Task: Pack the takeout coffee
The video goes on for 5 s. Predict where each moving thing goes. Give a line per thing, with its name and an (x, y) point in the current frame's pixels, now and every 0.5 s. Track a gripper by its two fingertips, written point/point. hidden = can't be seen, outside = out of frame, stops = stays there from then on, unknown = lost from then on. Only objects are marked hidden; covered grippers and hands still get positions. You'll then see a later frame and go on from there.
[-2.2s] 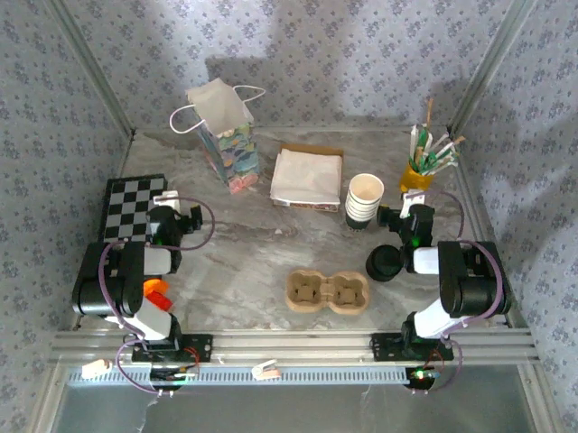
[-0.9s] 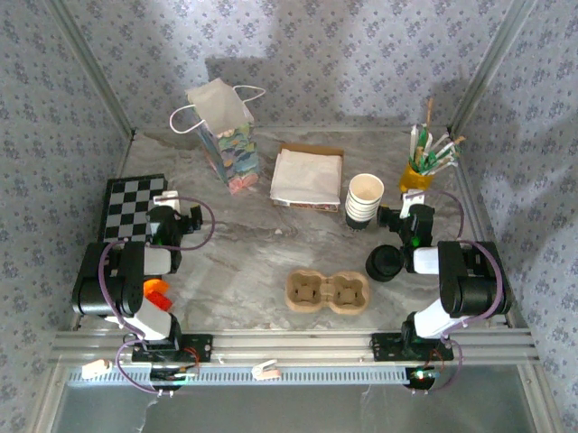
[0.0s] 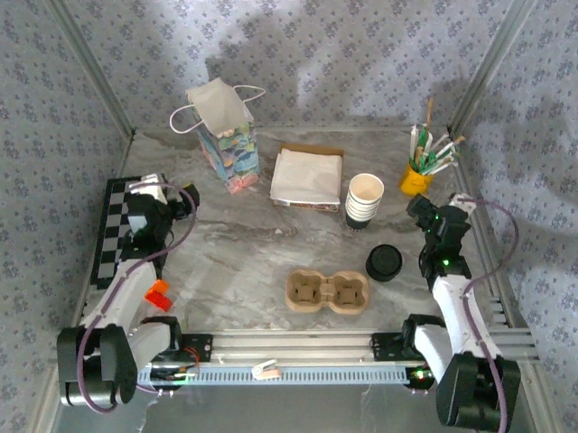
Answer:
black paper cup: (365, 194) (365, 194) (365, 194) (365, 194) (365, 194) (365, 187) (366, 176) (367, 165) (368, 154) (350, 199) (346, 219)
stack of paper cups: (362, 204) (362, 204) (362, 204) (362, 204) (362, 204) (362, 199) (363, 191) (363, 183) stops
robot's left gripper: (157, 195)/(187, 186) (177, 212)/(203, 200) (225, 216)/(254, 216) (237, 215)/(267, 218) (239, 216)/(270, 220) (240, 216)/(270, 220) (241, 214)/(272, 218) (242, 212)/(273, 215) (234, 212)/(265, 214) (218, 222)/(249, 222) (224, 231)/(254, 229)
robot's right gripper: (423, 197)/(451, 216) (408, 197)/(436, 216) (387, 185)/(412, 195) (380, 191)/(394, 194) (382, 191)/(386, 192) (383, 185)/(384, 185) (382, 170)/(382, 170) (386, 160)/(386, 160) (389, 147)/(390, 147) (366, 190)/(367, 190) (366, 225)/(367, 225)

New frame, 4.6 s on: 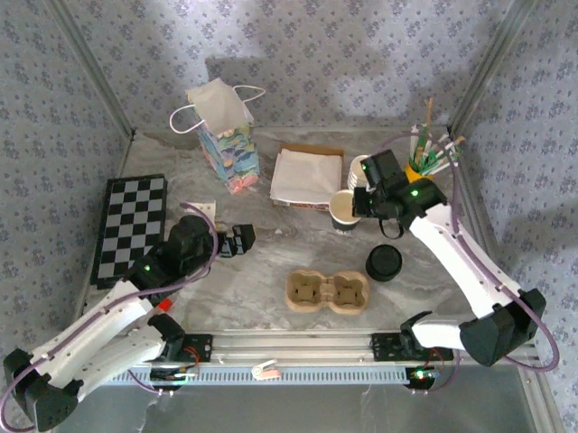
black paper cup: (345, 210) (346, 221) (346, 228) stops
black cup lid: (386, 260) (386, 260) (386, 260) (386, 260) (386, 260) (386, 260) (386, 260) (385, 254) (384, 244) (361, 230) (350, 225)
robot's left gripper: (218, 227)/(249, 226) (225, 231)/(255, 229) (228, 231)/(258, 229) (234, 233)/(263, 233) (245, 237)/(274, 238) (248, 238)/(277, 239) (249, 237)/(278, 238) (250, 235)/(279, 236) (252, 232)/(281, 233) (262, 228)/(291, 228) (261, 225)/(290, 225)
robot's right gripper: (363, 203)/(364, 203) (366, 225)/(367, 225) (359, 222)/(364, 223) (364, 225)/(386, 230) (377, 250)/(409, 257) (372, 251)/(401, 258) (373, 257)/(400, 263) (376, 257)/(401, 263) (377, 242)/(401, 250) (350, 225)/(374, 229) (338, 221)/(361, 225)

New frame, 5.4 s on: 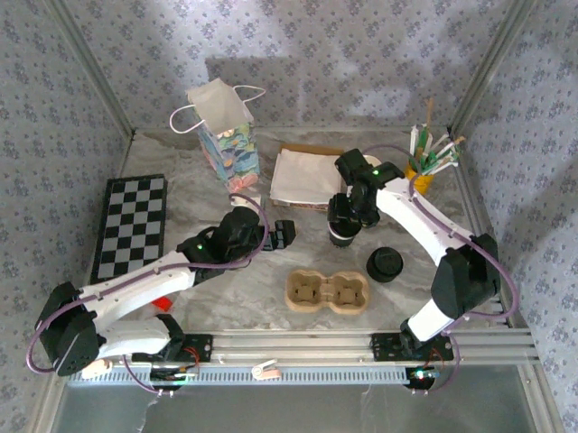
robot's left gripper: (260, 225)/(290, 224) (260, 226)/(290, 225) (260, 225)/(290, 225) (304, 213)/(320, 213) (328, 214)/(337, 216) (329, 217)/(336, 218) (329, 219)/(334, 219) (327, 220)/(331, 220) (331, 216)/(337, 217) (327, 211)/(340, 213) (324, 216)/(336, 216)
robot's right gripper: (336, 219)/(359, 221) (333, 219)/(359, 222) (330, 219)/(361, 221) (353, 216)/(372, 223) (351, 219)/(363, 224) (348, 225)/(358, 229) (347, 227)/(356, 229) (345, 227)/(357, 229) (349, 225)/(361, 230) (350, 224)/(361, 229) (346, 231)/(360, 235)

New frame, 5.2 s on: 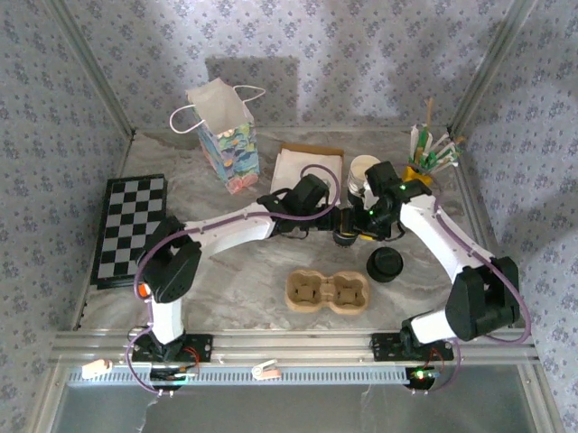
black paper cup: (346, 229) (346, 229) (346, 229) (346, 229) (347, 228) (347, 228) (347, 228) (345, 230) (338, 233) stops
black cup lid: (347, 222) (347, 222) (347, 222) (348, 222) (349, 222) (349, 222) (348, 221) (345, 223) (338, 227) stops
robot's left gripper: (324, 219)/(336, 218) (326, 216)/(337, 215) (330, 216)/(338, 215) (332, 215)/(339, 214) (334, 206)/(342, 205) (330, 218)/(340, 218) (330, 217)/(340, 216) (331, 213)/(341, 213) (339, 209)/(347, 209) (342, 203)/(352, 203) (311, 212)/(322, 212)
robot's right gripper: (345, 232)/(361, 236) (346, 232)/(361, 235) (344, 241)/(357, 244) (348, 238)/(362, 242) (359, 219)/(372, 225) (356, 207)/(367, 212) (355, 209)/(361, 211) (355, 218)/(361, 222) (345, 229)/(353, 234) (342, 229)/(351, 236) (347, 218)/(357, 222)

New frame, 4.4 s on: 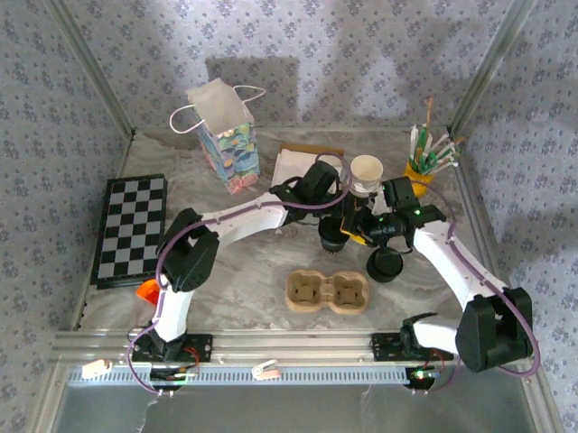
robot's left gripper: (342, 204)/(351, 204) (318, 206)/(329, 207) (313, 222)/(323, 222) (317, 224)/(326, 223) (319, 222)/(326, 222) (322, 220)/(328, 220) (325, 218)/(332, 218) (324, 216)/(333, 216) (326, 217)/(335, 217) (315, 203)/(326, 204) (243, 154)/(261, 156)
robot's right gripper: (342, 229)/(351, 236) (349, 217)/(358, 222) (345, 217)/(353, 218) (344, 224)/(347, 224) (345, 228)/(348, 229) (344, 235)/(348, 235) (342, 235)/(350, 236) (343, 234)/(355, 237) (343, 233)/(355, 237) (337, 219)/(357, 222) (317, 207)/(342, 207)

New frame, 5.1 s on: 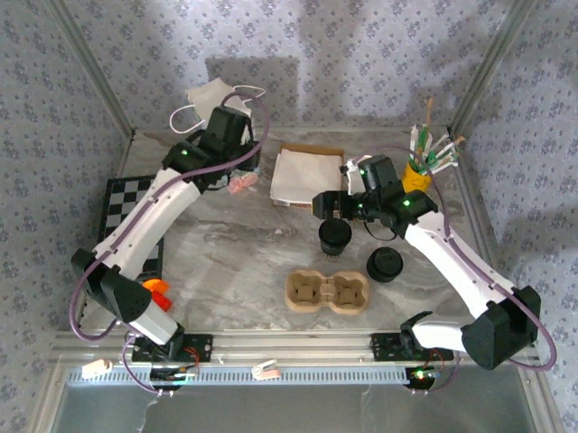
colorful paper bag: (225, 135) (225, 135) (225, 135) (224, 138) (219, 149) (222, 185) (230, 208) (230, 208) (230, 208) (228, 213) (224, 216)
robot's left gripper: (233, 147)/(252, 150) (236, 125)/(255, 136) (232, 120)/(248, 131) (232, 132)/(241, 138) (236, 140)/(237, 141) (237, 185)/(237, 185) (244, 205)/(254, 217) (187, 193)/(206, 192) (190, 201)/(203, 196) (204, 198)/(204, 198) (200, 194)/(207, 193)
robot's right gripper: (315, 207)/(341, 206) (312, 200)/(340, 199) (308, 199)/(337, 198) (308, 202)/(336, 200) (310, 202)/(339, 201) (311, 214)/(341, 211) (309, 229)/(340, 224) (302, 235)/(333, 228) (297, 238)/(327, 229) (302, 242)/(333, 231) (307, 254)/(339, 241)

